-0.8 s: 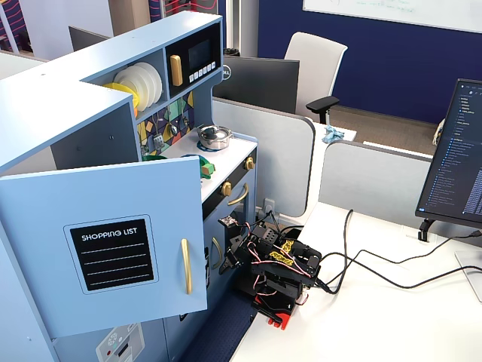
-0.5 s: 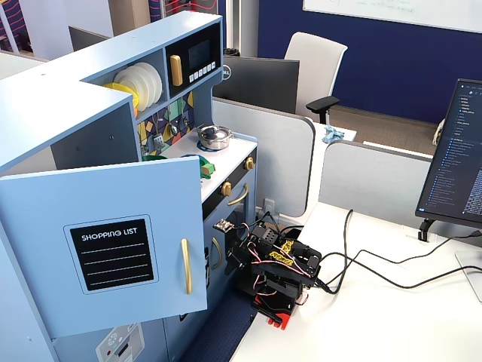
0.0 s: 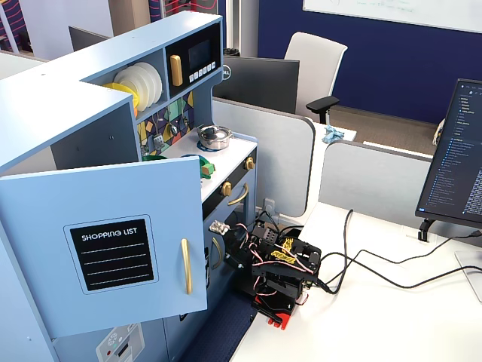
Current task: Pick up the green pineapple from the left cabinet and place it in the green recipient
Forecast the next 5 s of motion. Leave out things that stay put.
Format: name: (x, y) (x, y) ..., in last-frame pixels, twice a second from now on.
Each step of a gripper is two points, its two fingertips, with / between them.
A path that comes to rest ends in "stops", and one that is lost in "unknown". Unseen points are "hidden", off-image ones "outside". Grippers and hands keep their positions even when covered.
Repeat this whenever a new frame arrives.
green toy pineapple: hidden hidden hidden hidden hidden hidden hidden hidden hidden (209, 188) (163, 154)
black robot gripper: (228, 272)/(229, 268) (187, 260)/(188, 255) (168, 258)/(168, 247) (153, 259)/(154, 241) (139, 260)/(141, 235) (127, 257)/(129, 232) (118, 257)/(120, 237) (117, 255)/(118, 242) (166, 231)/(167, 220) (199, 197)/(206, 185) (155, 160)/(163, 152)

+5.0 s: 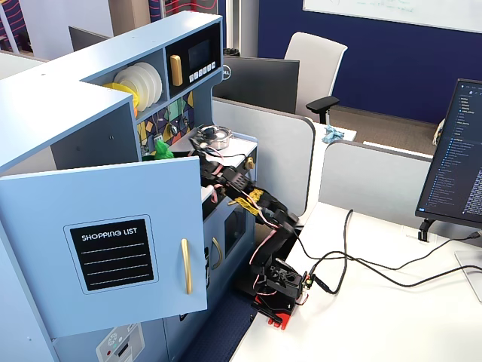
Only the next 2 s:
black robot gripper: (155, 160)/(163, 152) (151, 167)/(163, 154) (179, 203)/(187, 193) (207, 239)/(212, 233) (230, 267)/(231, 264)

